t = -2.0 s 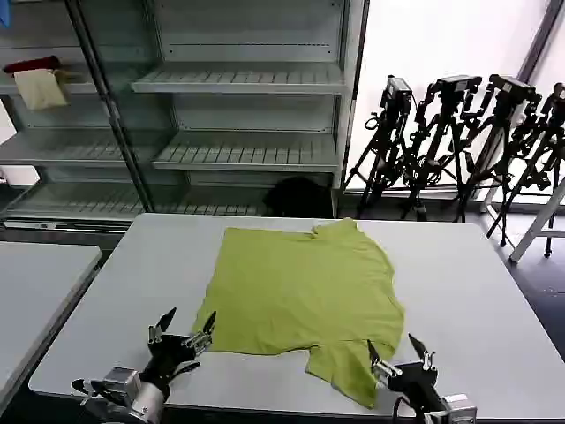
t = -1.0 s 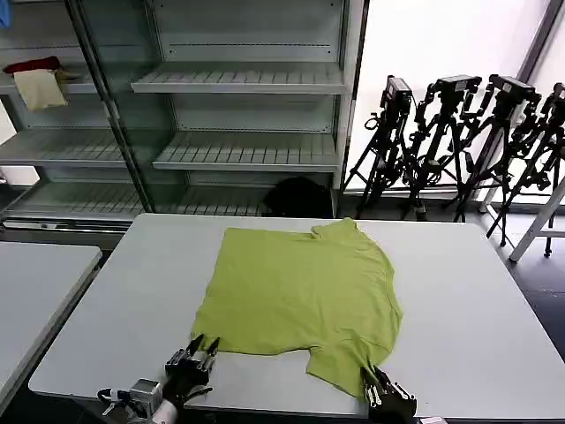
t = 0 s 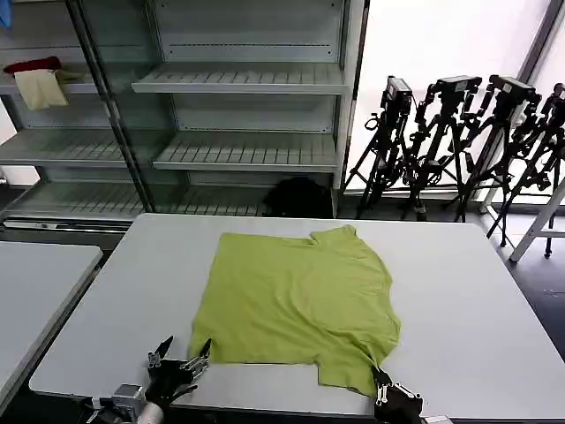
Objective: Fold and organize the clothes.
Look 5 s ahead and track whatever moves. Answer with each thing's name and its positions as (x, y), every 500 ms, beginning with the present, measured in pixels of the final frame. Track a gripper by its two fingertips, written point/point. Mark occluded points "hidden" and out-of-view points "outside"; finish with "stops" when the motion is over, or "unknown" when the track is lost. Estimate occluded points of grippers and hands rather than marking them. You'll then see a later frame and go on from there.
green T-shirt: (302, 304) (301, 305) (301, 306) (301, 304) (302, 293) (303, 283) (304, 276) stops
robot's left gripper: (176, 335)/(208, 336) (186, 341)/(207, 342) (200, 357)/(201, 357) (206, 357)/(206, 357) (201, 320)/(201, 320) (206, 286)/(206, 286) (211, 271)/(211, 271) (199, 268)/(229, 269) (192, 282)/(222, 283) (199, 295)/(228, 296) (213, 302)/(214, 302)
robot's right gripper: (373, 369)/(373, 369) (376, 366)/(376, 366) (377, 363)/(377, 363) (378, 357)/(378, 357) (383, 328)/(383, 328) (376, 295)/(376, 295) (373, 275)/(373, 275) (366, 272)/(398, 268) (378, 300)/(410, 296) (392, 314)/(397, 314) (394, 316)/(394, 316)

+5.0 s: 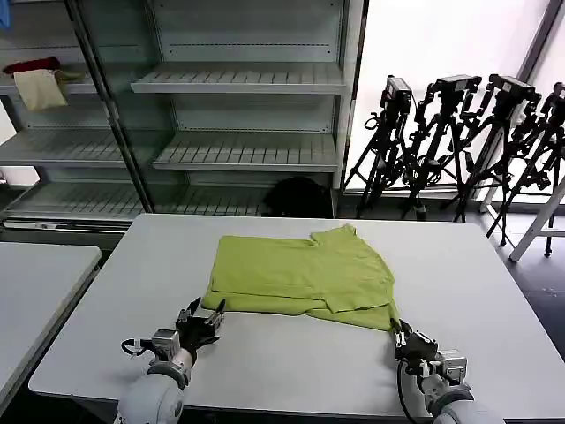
green T-shirt: (304, 276) (304, 282) (293, 298) (282, 307) (272, 313) (262, 320) stops
robot's left gripper: (213, 302)/(214, 302) (212, 307)/(212, 307) (191, 322)/(191, 322) (141, 346)/(172, 349) (132, 346)/(168, 350) (140, 296)/(174, 297) (166, 256)/(195, 259) (167, 264)/(194, 268) (177, 269)/(188, 271) (185, 274)/(192, 275) (194, 274)/(194, 274)
robot's right gripper: (394, 316)/(394, 316) (398, 318)/(398, 318) (391, 329)/(391, 329) (372, 348)/(376, 347) (353, 359)/(387, 351) (340, 295)/(372, 287) (317, 247)/(344, 241) (309, 242)/(335, 236) (307, 246)/(329, 241) (311, 255)/(312, 255) (311, 253)/(311, 253)

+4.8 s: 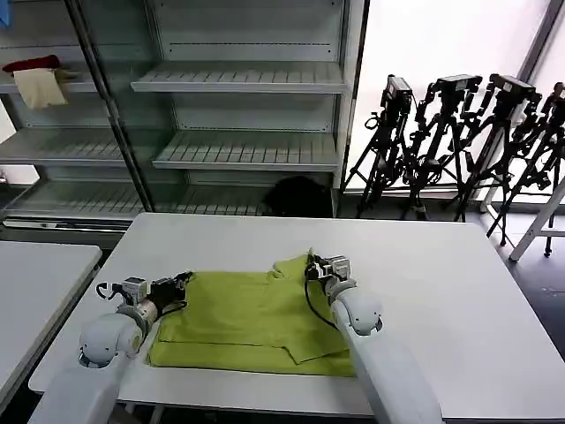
green T-shirt: (262, 320) (262, 319) (263, 325) (264, 331) (265, 336) (267, 340) (270, 341) (274, 342) (274, 342) (276, 342) (247, 332)
robot's left gripper: (191, 275)/(191, 275) (192, 265)/(192, 265) (187, 270)/(187, 270) (174, 284)/(174, 284) (168, 299)/(168, 299) (170, 307)/(172, 307) (158, 304)/(188, 312) (152, 311)/(183, 313) (176, 320)/(182, 320) (187, 325)/(187, 325) (165, 302)/(165, 302)
robot's right gripper: (310, 255)/(310, 255) (312, 248)/(312, 248) (320, 263)/(320, 263) (326, 295)/(326, 295) (329, 308)/(329, 308) (321, 321)/(348, 313) (332, 326)/(362, 314) (339, 278)/(373, 270) (362, 243)/(397, 239) (379, 234)/(414, 233) (386, 235)/(421, 235)

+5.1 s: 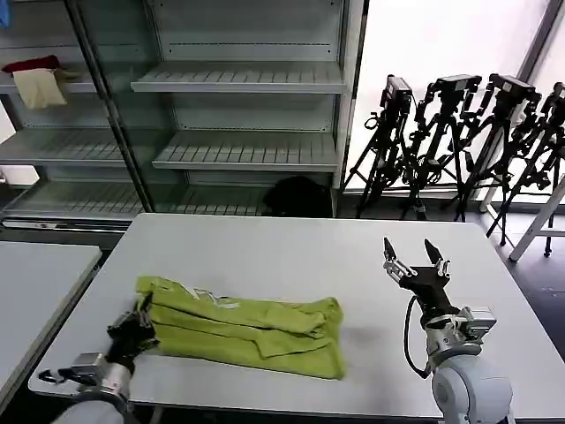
green T-shirt: (239, 329) (189, 321) (173, 317) (195, 322) (198, 323) (201, 324) stops
robot's left gripper: (152, 294)/(152, 294) (67, 264)/(67, 264) (158, 267)/(158, 267) (229, 292)/(229, 292) (230, 301)/(261, 310) (245, 309)/(276, 317) (234, 287)/(266, 291) (130, 286)/(161, 284) (141, 300)/(171, 298) (151, 307)/(180, 305) (168, 309)/(168, 308)
robot's right gripper: (386, 236)/(421, 236) (388, 246)/(422, 248) (395, 254)/(430, 256) (396, 256)/(430, 258) (395, 256)/(428, 258) (395, 259)/(429, 261) (397, 259)/(430, 261) (386, 262)/(419, 263) (380, 266)/(413, 266) stops

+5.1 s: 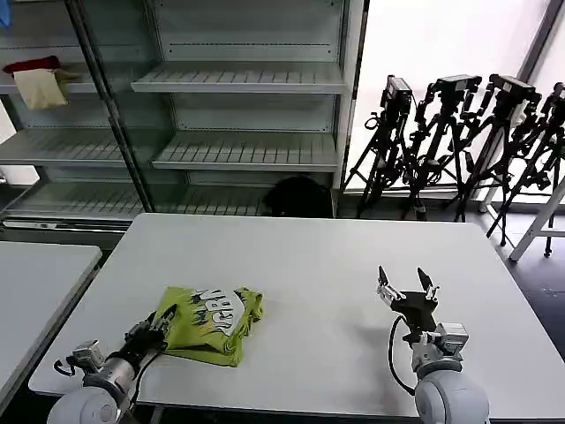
green T-shirt: (203, 324) (200, 321) (200, 314) (200, 307) (215, 299) (254, 289) (265, 291) (265, 291) (273, 291) (283, 292) (301, 292)
robot's left gripper: (169, 309)/(170, 309) (167, 303)/(167, 303) (94, 272)/(94, 272) (127, 257)/(127, 257) (251, 291)/(252, 292) (279, 267)/(308, 278) (275, 252)/(305, 260) (217, 248)/(249, 253) (196, 263)/(227, 265) (192, 270)/(223, 272) (192, 270)/(224, 272)
robot's right gripper: (381, 263)/(414, 264) (385, 263)/(418, 264) (388, 266)/(421, 267) (395, 277)/(428, 278) (396, 288)/(428, 290) (367, 291)/(399, 290) (326, 297)/(355, 297) (301, 289)/(311, 291) (304, 292)/(304, 292) (323, 292)/(323, 292) (334, 287)/(359, 293)

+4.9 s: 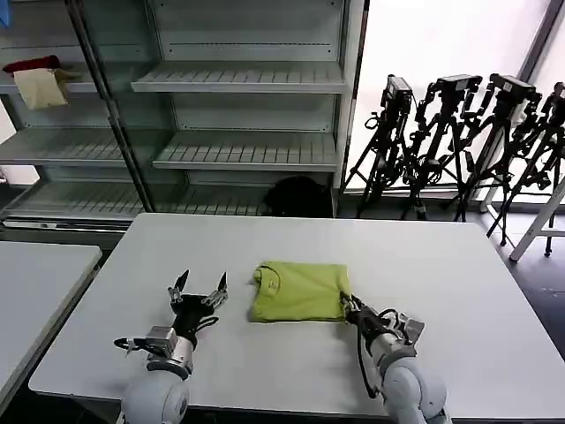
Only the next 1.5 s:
robot's left gripper: (193, 271)/(225, 273) (185, 266)/(216, 266) (164, 265)/(192, 263) (157, 269)/(185, 268)
robot's right gripper: (331, 288)/(356, 295) (370, 279)/(401, 278) (421, 273)/(454, 270) (436, 269)/(470, 265)

